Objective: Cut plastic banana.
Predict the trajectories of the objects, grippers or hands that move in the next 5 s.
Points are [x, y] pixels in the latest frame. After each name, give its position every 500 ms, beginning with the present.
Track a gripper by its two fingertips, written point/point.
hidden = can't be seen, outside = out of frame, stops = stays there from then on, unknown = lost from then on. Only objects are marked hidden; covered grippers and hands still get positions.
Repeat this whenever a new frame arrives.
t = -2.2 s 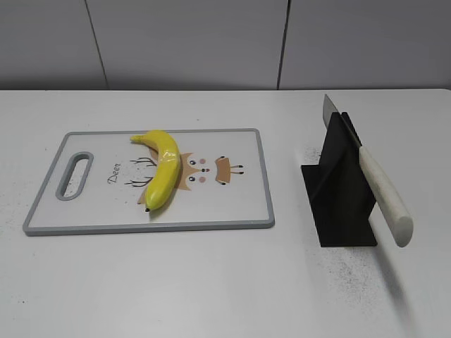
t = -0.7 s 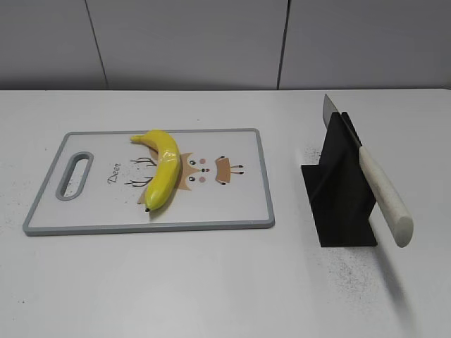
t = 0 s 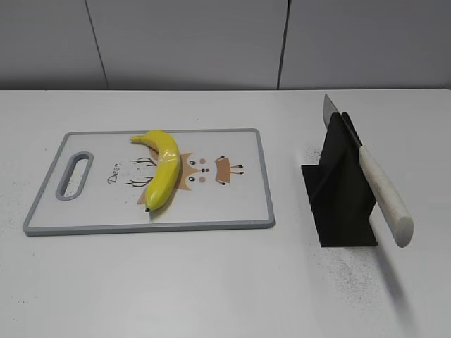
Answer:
white-handled knife: [366, 162] [366, 162] [366, 162] [366, 162] [366, 162] [366, 162] [367, 161] [374, 149] [385, 99] [386, 35] [328, 36]
robot's right gripper: outside outside outside [415, 176]/outside [367, 185]/[409, 180] [363, 202]/[393, 202] [369, 206]/[382, 206] [378, 184]/[392, 185] [392, 127]/[407, 128] [401, 68]/[414, 66] [356, 67]/[365, 61]

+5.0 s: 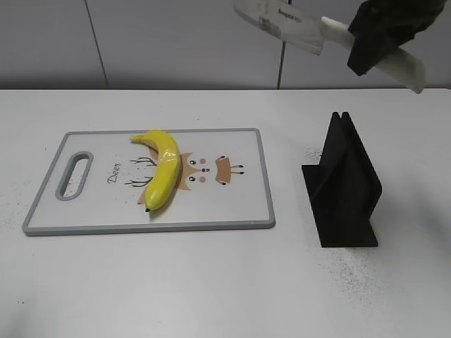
white-handled knife: [328, 36] [245, 64] [195, 95] [186, 115] [189, 133] [191, 147] [190, 141] [185, 102] [194, 81] [204, 60] [230, 29]
robot's left gripper: outside outside [86, 51]/[89, 90] [125, 93]/[124, 121] [131, 115]/[131, 115] [142, 158]/[142, 158] [139, 149]/[139, 149] [129, 109]/[129, 109] [136, 83]/[139, 115] [114, 17]/[133, 56] outside/[36, 21]
robot's right gripper: [356, 67]/[365, 61] [295, 82]/[297, 75] [250, 108]/[249, 100] [245, 107]/[243, 99] [240, 113]/[238, 105] [238, 157]/[237, 150] [239, 151]/[238, 145] [239, 108]/[238, 101] [240, 109]/[239, 102] [247, 99]/[248, 91] [263, 50]/[269, 45]

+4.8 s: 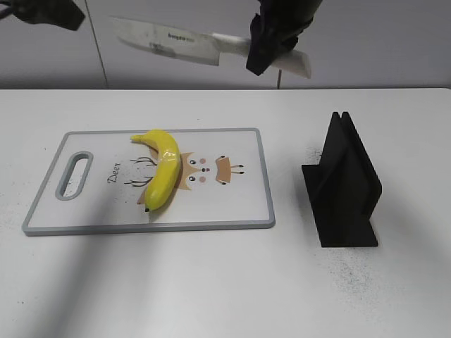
white-handled knife: [209, 48] [262, 5] [317, 57] [374, 111] [382, 129] [382, 127] [372, 146] [364, 157] stops
robot's left gripper: outside/[81, 25] outside outside outside outside stops
robot's right gripper: [254, 68]/[259, 62] [272, 22]/[282, 19] [333, 87]/[347, 85] [384, 146]/[399, 146] [384, 155]/[399, 155] [383, 153]/[398, 153] [373, 176]/[387, 176] [351, 182]/[393, 180] [370, 134]/[422, 122] outside outside

